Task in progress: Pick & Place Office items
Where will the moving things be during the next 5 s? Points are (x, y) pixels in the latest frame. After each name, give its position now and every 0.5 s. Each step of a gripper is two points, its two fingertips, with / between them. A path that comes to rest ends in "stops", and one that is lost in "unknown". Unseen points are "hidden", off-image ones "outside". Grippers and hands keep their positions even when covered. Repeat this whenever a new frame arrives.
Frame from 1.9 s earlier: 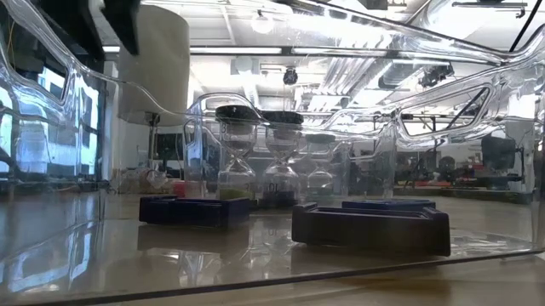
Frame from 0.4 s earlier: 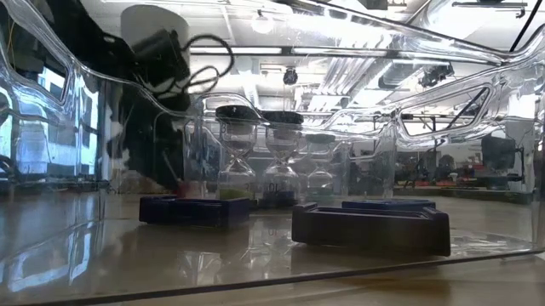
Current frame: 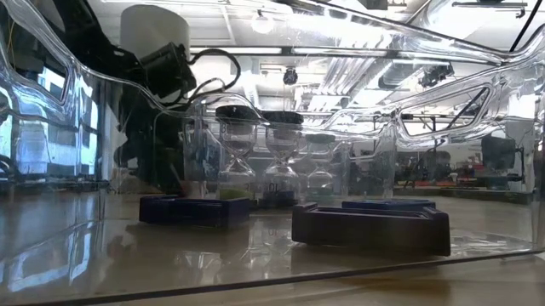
small red object: hidden hidden hidden (170, 117) (225, 72) hidden hidden hidden hidden hidden hidden
robot's left gripper: (193, 202)/(180, 209) (189, 205)/(177, 211) (184, 204)/(180, 206) (178, 126)/(175, 126) (234, 64)/(234, 62) (253, 129)/(254, 126) (259, 127)/(262, 123) (215, 37)/(211, 13) outside outside outside

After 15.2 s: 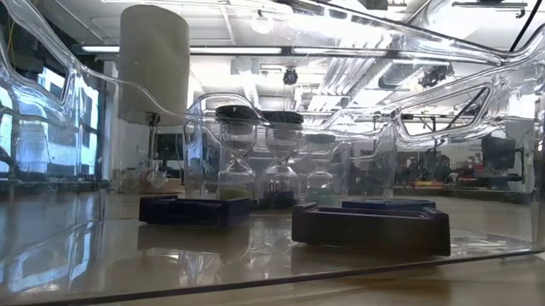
hourglass with red sand: hidden hidden hidden hidden (359, 101) (357, 137) (352, 157) (347, 164) stops
robot's left gripper: outside outside outside outside (201, 5)/outside (191, 16)/outside (188, 25)/(172, 3) (187, 25)/(172, 2) (187, 25)/(172, 1) (187, 25)/outside (155, 15)/outside
robot's right gripper: outside outside outside (357, 56)/(358, 62) (366, 97)/(370, 107) (362, 142)/(368, 146) (357, 153)/(365, 156) (354, 152)/(364, 156) (360, 142)/(370, 153) (365, 113)/(375, 128) (369, 31)/(375, 59)

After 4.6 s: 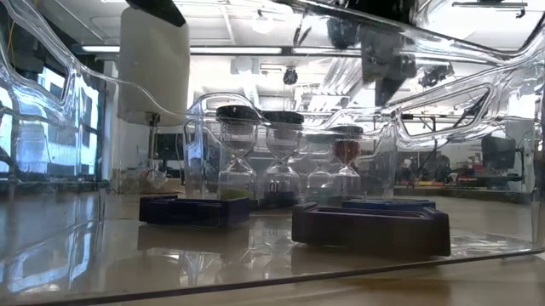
robot's left gripper: (186, 24)/outside (132, 5)/outside outside outside outside outside outside outside outside outside (203, 19)/(196, 6)
robot's right gripper: (368, 98)/(379, 117) (375, 18)/(379, 48) outside outside outside outside outside outside outside outside outside

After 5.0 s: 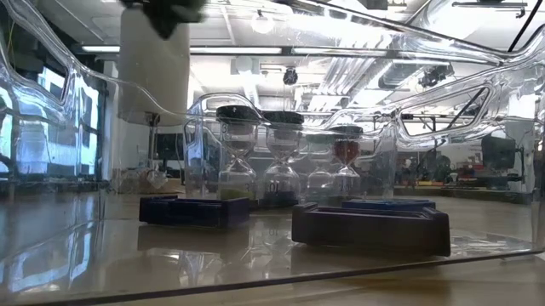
robot's left gripper: (203, 19)/(196, 6) (253, 97)/(256, 91) (253, 134)/(257, 130) (250, 136)/(255, 132) (250, 136)/(255, 132) (247, 139)/(255, 133) (249, 107)/(255, 96) (177, 52)/(173, 29) outside outside outside

